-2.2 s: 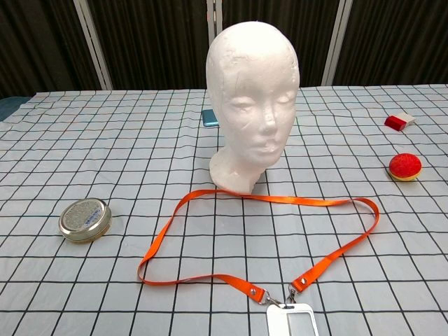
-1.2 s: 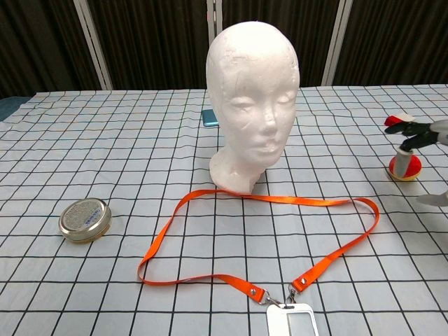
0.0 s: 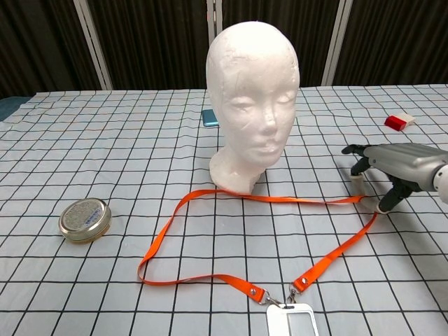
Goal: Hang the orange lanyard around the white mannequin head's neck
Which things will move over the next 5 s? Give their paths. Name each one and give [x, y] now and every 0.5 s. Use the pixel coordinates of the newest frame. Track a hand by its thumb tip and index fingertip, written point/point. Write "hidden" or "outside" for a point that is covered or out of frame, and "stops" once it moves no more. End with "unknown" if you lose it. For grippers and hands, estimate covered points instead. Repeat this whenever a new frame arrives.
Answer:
orange lanyard with badge holder: [262, 255] [262, 254] [262, 251] [262, 248] [262, 246] [264, 243] [264, 243] [263, 242] [265, 233] [269, 197] [272, 140]
left robot hand: outside [0, 161]/[19, 123] [81, 177]/[95, 145] [166, 194]/[177, 170] [188, 197]/[197, 180] [192, 197]/[198, 186] [193, 196]/[197, 189] [186, 191]/[188, 186] [164, 166]/[168, 161] [154, 116]/[159, 111] [167, 61]/[170, 55]
right robot hand: [361, 200]/[360, 195] [361, 194]/[359, 189] [359, 186]/[357, 181] [358, 179]/[356, 174] [359, 174]/[357, 169] [364, 172]/[363, 167] [364, 171]/[363, 166] [363, 170]/[361, 165] [372, 159]/[368, 154] [372, 111]/[367, 105] [360, 36]/[357, 29]

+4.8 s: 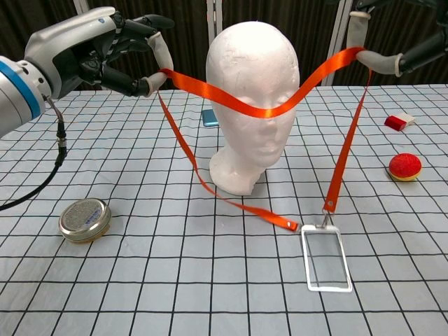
orange lanyard with badge holder: [272, 155] [273, 118] [269, 97] [258, 98] [257, 114] [272, 138] [293, 162] stops
left robot hand: [165, 75]/[168, 69] [171, 40]/[173, 34] [169, 24]/[170, 16] [163, 43]/[162, 26] [165, 68]/[160, 30] [156, 76]/[153, 30] [110, 79]/[115, 22] [57, 78]/[64, 5] outside outside outside
right robot hand: [358, 55]/[354, 48] [365, 8]/[361, 0] [359, 0]/[354, 0] [342, 11]/[338, 8] [337, 36]/[334, 12] [355, 52]/[354, 0] [397, 44]/[399, 0] [418, 64]/[410, 42] [397, 154]/[359, 149] [368, 186]/[322, 186] [359, 190]/[316, 194]

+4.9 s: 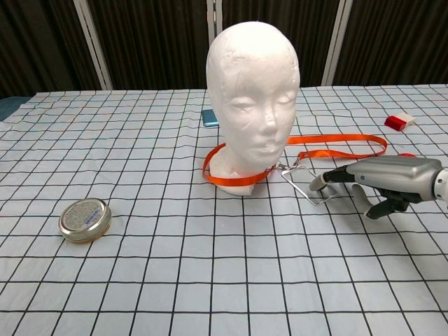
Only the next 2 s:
orange lanyard with badge holder: [293, 163] [295, 177] [296, 202] [299, 219] [300, 223]
right robot hand: [354, 186]/[311, 188] [377, 209]/[332, 220] [405, 261]/[351, 282] [438, 278]/[364, 293] outside

